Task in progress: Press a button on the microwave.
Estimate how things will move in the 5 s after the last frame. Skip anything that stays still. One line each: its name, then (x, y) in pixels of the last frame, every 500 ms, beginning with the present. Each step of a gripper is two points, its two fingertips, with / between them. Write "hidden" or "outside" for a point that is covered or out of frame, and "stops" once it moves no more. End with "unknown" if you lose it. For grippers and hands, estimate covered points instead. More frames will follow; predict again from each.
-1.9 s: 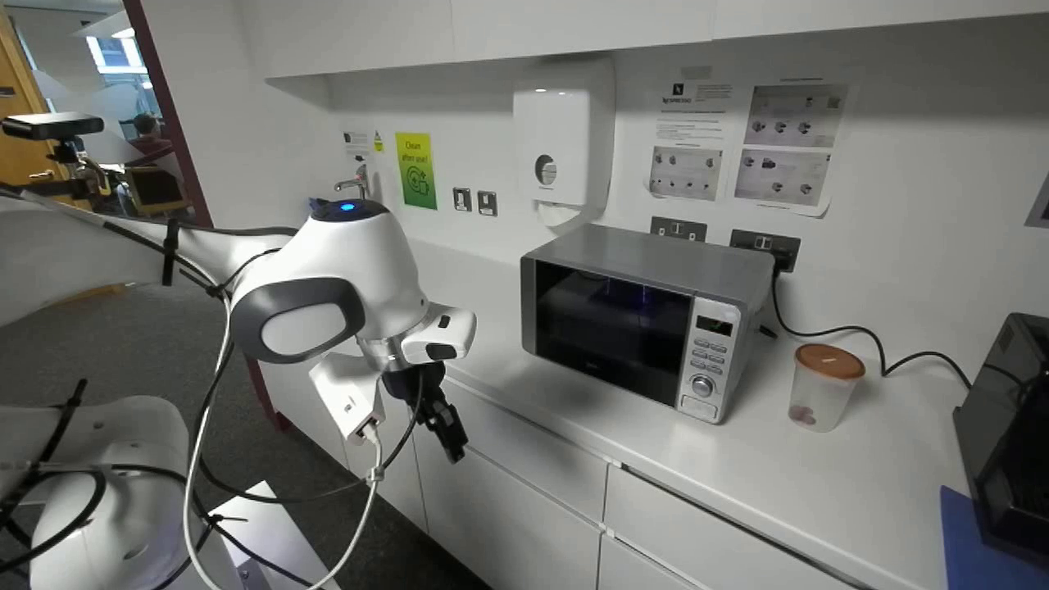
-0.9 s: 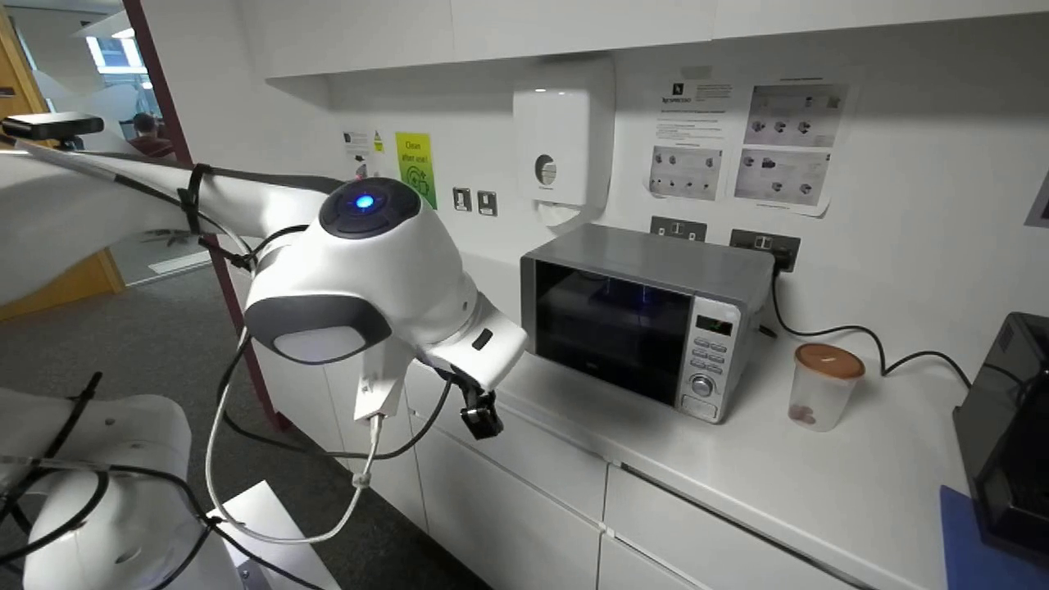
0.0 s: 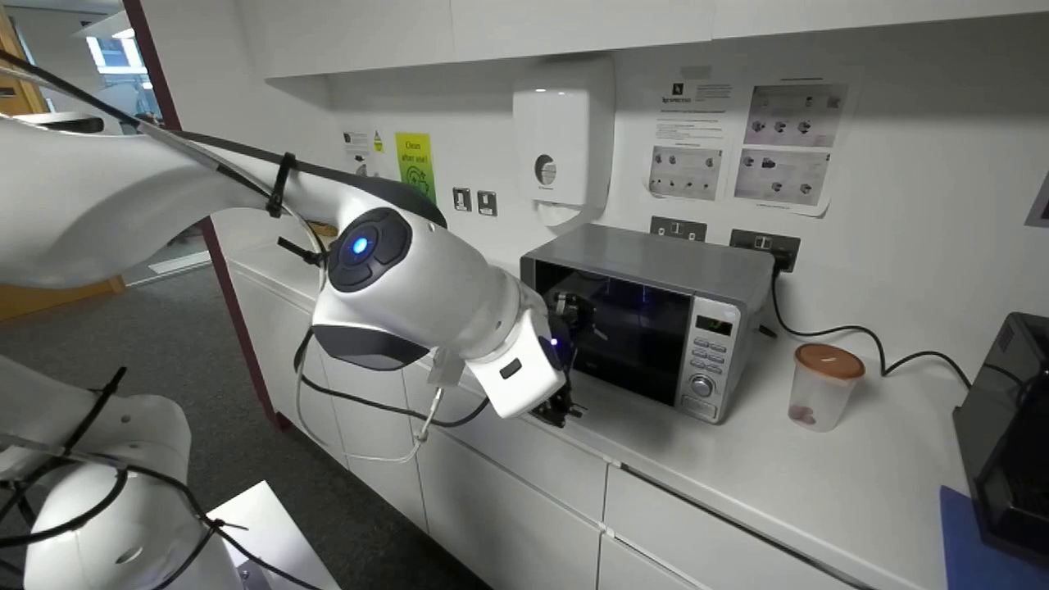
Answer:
gripper: (584, 409)/(601, 343) (627, 395)/(651, 327) (630, 398)/(654, 330) (633, 404)/(658, 338) (680, 406)/(708, 343) (697, 343)/(712, 286) (695, 298)/(699, 276) (707, 301)/(707, 301) (716, 322)/(716, 322) (717, 330)/(717, 330) (701, 333)/(701, 333)

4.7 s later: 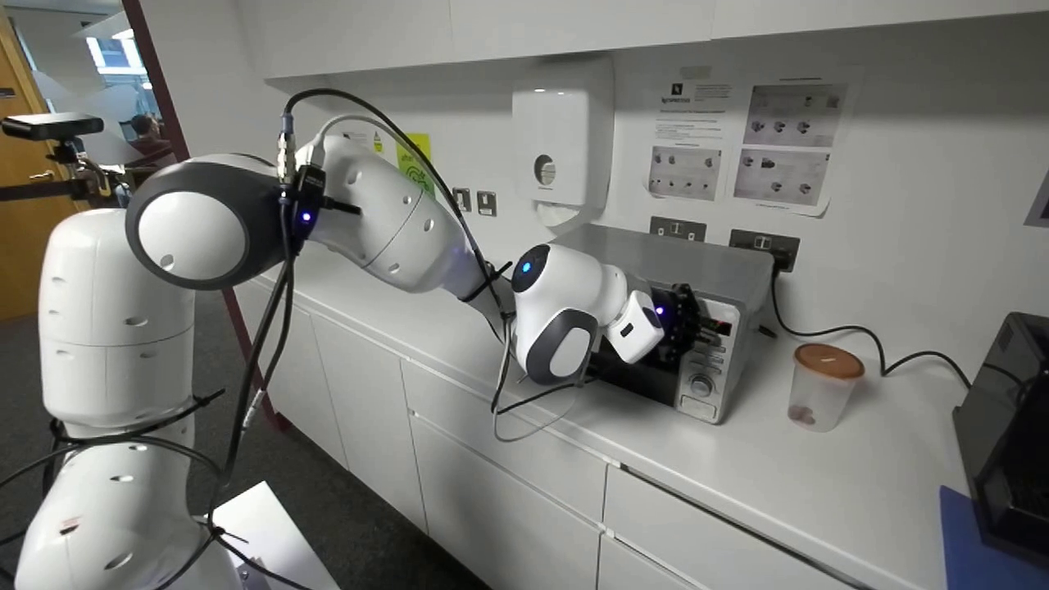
gripper: (710, 333)/(710, 333) (697, 335)/(697, 335) (699, 343)/(699, 343) (700, 355)/(700, 355) stops

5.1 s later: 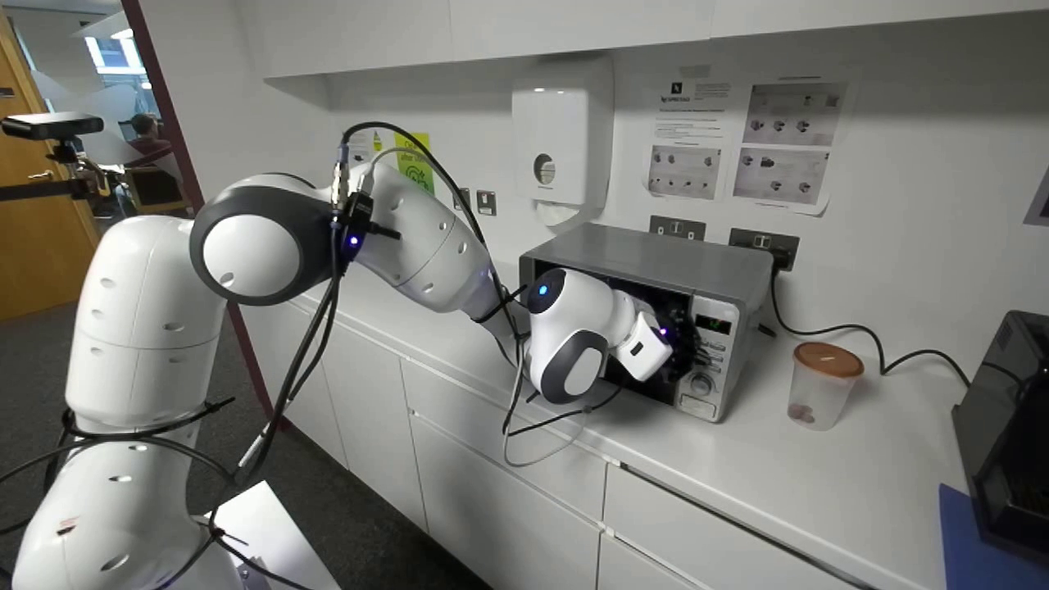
gripper: (704, 357)/(704, 357) (704, 357)/(704, 357) (703, 357)/(703, 357) (703, 356)/(703, 356) (702, 356)/(702, 356) (701, 356)/(701, 356) (698, 360)/(698, 360) (672, 387)/(672, 387) (655, 441)/(655, 441) (592, 431)/(592, 431) (531, 401)/(531, 401)

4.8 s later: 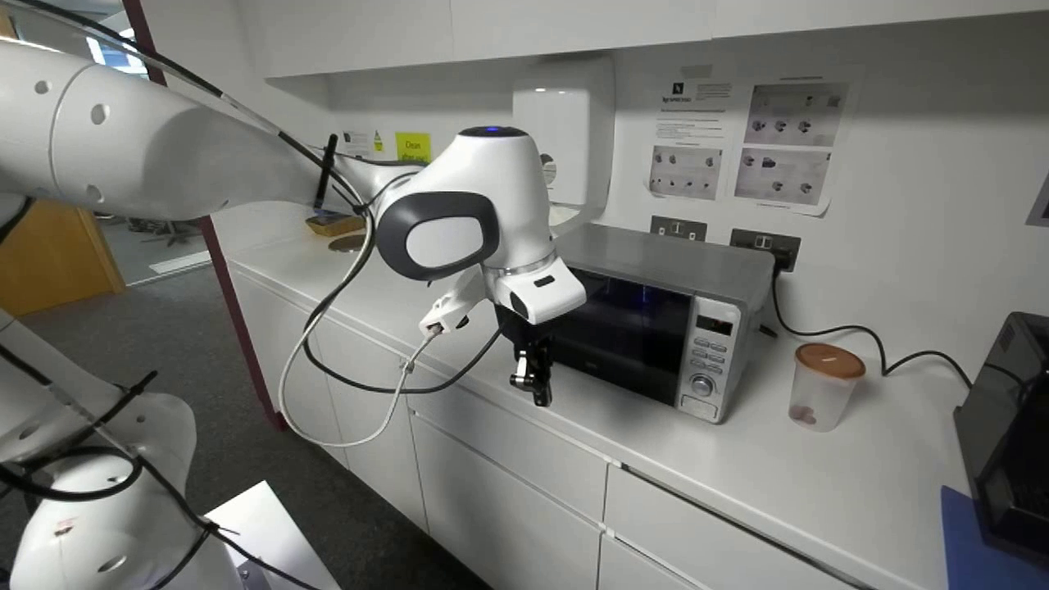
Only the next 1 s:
gripper: (547, 405)/(547, 405) (524, 406)/(524, 406) (531, 422)/(526, 407)

